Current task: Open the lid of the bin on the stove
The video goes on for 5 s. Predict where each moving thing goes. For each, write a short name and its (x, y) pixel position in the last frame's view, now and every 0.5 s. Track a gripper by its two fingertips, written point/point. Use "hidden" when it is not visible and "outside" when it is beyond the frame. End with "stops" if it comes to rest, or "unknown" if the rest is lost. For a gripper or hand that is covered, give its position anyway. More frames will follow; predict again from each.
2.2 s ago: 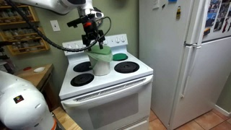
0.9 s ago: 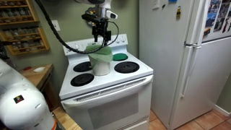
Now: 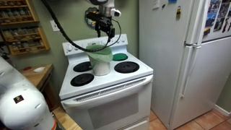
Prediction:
gripper: (109, 42)/(99, 38) (107, 46)/(98, 39) (107, 48)/(97, 41) (108, 51)/(99, 45) (109, 53)/(100, 46) (109, 54)/(101, 47) stops

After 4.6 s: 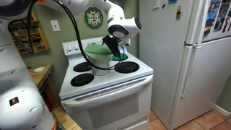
green bin lid: (98, 50) (98, 50) (98, 50) (98, 50) (97, 49) (96, 45) (93, 41) (90, 39) (86, 37) stops
gripper: (109, 54)/(102, 46) (108, 55)/(102, 46) (108, 55)/(102, 46) (108, 54)/(102, 45) (107, 53)/(101, 44) (105, 45)/(99, 36) (101, 34)/(94, 25) (96, 33)/(88, 25) (90, 29)/(80, 22) (85, 25)/(74, 18) (91, 25)/(80, 20)

